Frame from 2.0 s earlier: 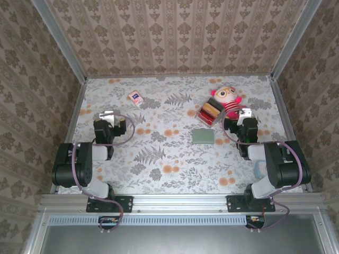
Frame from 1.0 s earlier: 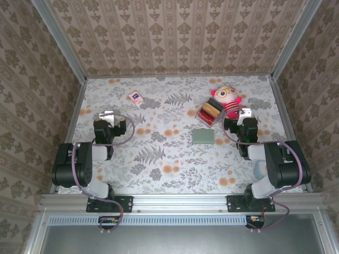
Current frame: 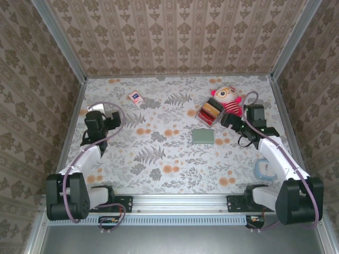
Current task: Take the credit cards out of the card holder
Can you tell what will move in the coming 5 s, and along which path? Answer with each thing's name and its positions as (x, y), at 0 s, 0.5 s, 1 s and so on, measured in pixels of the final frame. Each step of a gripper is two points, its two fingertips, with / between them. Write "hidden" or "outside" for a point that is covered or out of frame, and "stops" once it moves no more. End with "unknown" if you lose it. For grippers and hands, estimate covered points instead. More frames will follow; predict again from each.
green card holder: (203, 136) (202, 136) (200, 135) (181, 137) (181, 137) (173, 142) (169, 145) stops
robot's left gripper: (95, 117)/(114, 113) (103, 119)/(122, 117) (107, 118)/(125, 117) (111, 117)/(129, 117) (122, 122)/(140, 120) (137, 142)/(148, 136) (153, 150)/(159, 145) (159, 149)/(162, 145) (160, 148)/(163, 144) (161, 146)/(164, 142) (162, 145)/(165, 142)
robot's right gripper: (224, 120)/(240, 127) (206, 135)/(218, 139) (200, 138)/(209, 140) (181, 140)/(193, 140) (182, 134)/(193, 134) (174, 143)/(182, 142) (170, 143)/(178, 143) (170, 144)/(177, 144) stops

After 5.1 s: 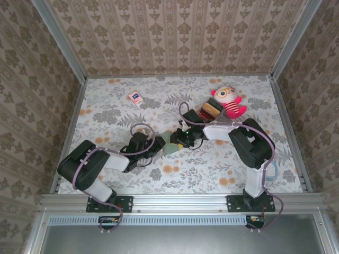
green card holder: (169, 143) (168, 142) (168, 139) (168, 138) (170, 137) (162, 129) (155, 127) (154, 133) (154, 140) stops
robot's left gripper: (162, 145)/(165, 142) (161, 146)/(165, 143) (161, 147)/(165, 143) (163, 145)/(167, 142) (165, 142)/(166, 141) (159, 133)/(161, 133) (143, 126)/(145, 126) (148, 132)/(159, 135) (145, 134)/(159, 134) (142, 139)/(153, 136) (149, 133)/(160, 132)
robot's right gripper: (170, 143)/(175, 145) (172, 142)/(174, 143) (173, 140)/(175, 141) (173, 140)/(175, 141) (173, 139)/(176, 141) (182, 130)/(195, 132) (192, 133)/(206, 134) (198, 131)/(211, 134) (198, 134)/(212, 137) (195, 134)/(208, 138) (194, 134)/(207, 138)

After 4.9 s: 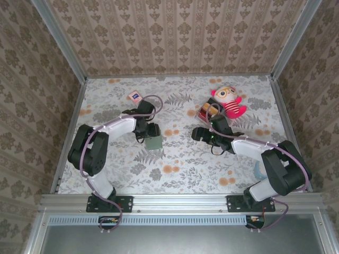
green card holder: (154, 139) (158, 139) (158, 139) (158, 139) (158, 139) (166, 141) (174, 144) (178, 150) (178, 152) (174, 152) (172, 151)
robot's left gripper: (145, 136)/(156, 134) (162, 131)/(173, 132) (164, 135)/(176, 135) (137, 143)/(153, 137) (127, 147)/(142, 139) (137, 150)/(150, 142) (150, 152)/(162, 144) (163, 157)/(173, 151) (166, 158)/(173, 152) (164, 153)/(168, 149) (160, 151)/(165, 146)
robot's right gripper: (194, 134)/(207, 138) (195, 134)/(209, 137) (196, 133)/(209, 135) (163, 132)/(171, 131) (155, 132)/(159, 132) (172, 137)/(178, 138) (170, 130)/(180, 131) (174, 137)/(182, 137) (181, 146)/(187, 147) (179, 150)/(183, 151) (175, 148)/(181, 149)

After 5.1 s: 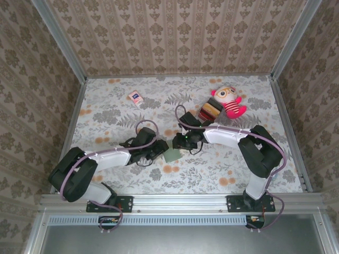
robot's left gripper: (161, 152)/(167, 148) (162, 154)/(167, 150) (163, 153)/(167, 150) (164, 150)/(165, 149) (163, 150)/(163, 150) stops
robot's right gripper: (175, 147)/(180, 148) (174, 149)/(179, 149) (174, 149)/(179, 150) (173, 149)/(180, 149) (170, 148)/(180, 148) (170, 151)/(179, 150) (172, 148)/(181, 148) (179, 143)/(185, 143) (167, 149)/(172, 148) (169, 149)/(171, 148) (172, 145)/(172, 145)

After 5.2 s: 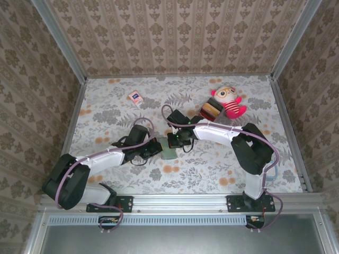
robot's left gripper: (161, 149)/(161, 149) (162, 149)/(162, 149) (160, 150)/(160, 150) (160, 150)/(161, 150) (154, 152)/(163, 148) (140, 147)/(154, 138) (136, 144)/(151, 135) (141, 147)/(155, 138) (154, 147)/(162, 142) (156, 147)/(162, 143) (157, 149)/(162, 147)
robot's right gripper: (172, 145)/(172, 145) (174, 145)/(174, 145) (184, 143)/(184, 143) (179, 144)/(184, 144) (177, 145)/(178, 145) (176, 140)/(177, 140) (168, 138)/(169, 138) (182, 140)/(182, 140) (189, 143)/(189, 143) stops

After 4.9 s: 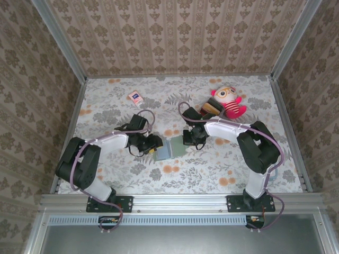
robot's left gripper: (156, 149)/(162, 146) (160, 147)/(163, 145) (168, 147)/(172, 146) (168, 146)/(173, 145) (170, 144)/(176, 142) (165, 146)/(168, 145) (163, 148)/(166, 146) (164, 147)/(168, 146) (165, 147)/(168, 146) (166, 147)/(168, 146) (165, 146)/(165, 146)
robot's right gripper: (188, 144)/(189, 144) (187, 146)/(187, 146) (187, 146)/(187, 146) (185, 141)/(191, 141) (190, 135)/(199, 136) (181, 142)/(183, 142) (177, 146)/(179, 146) stops

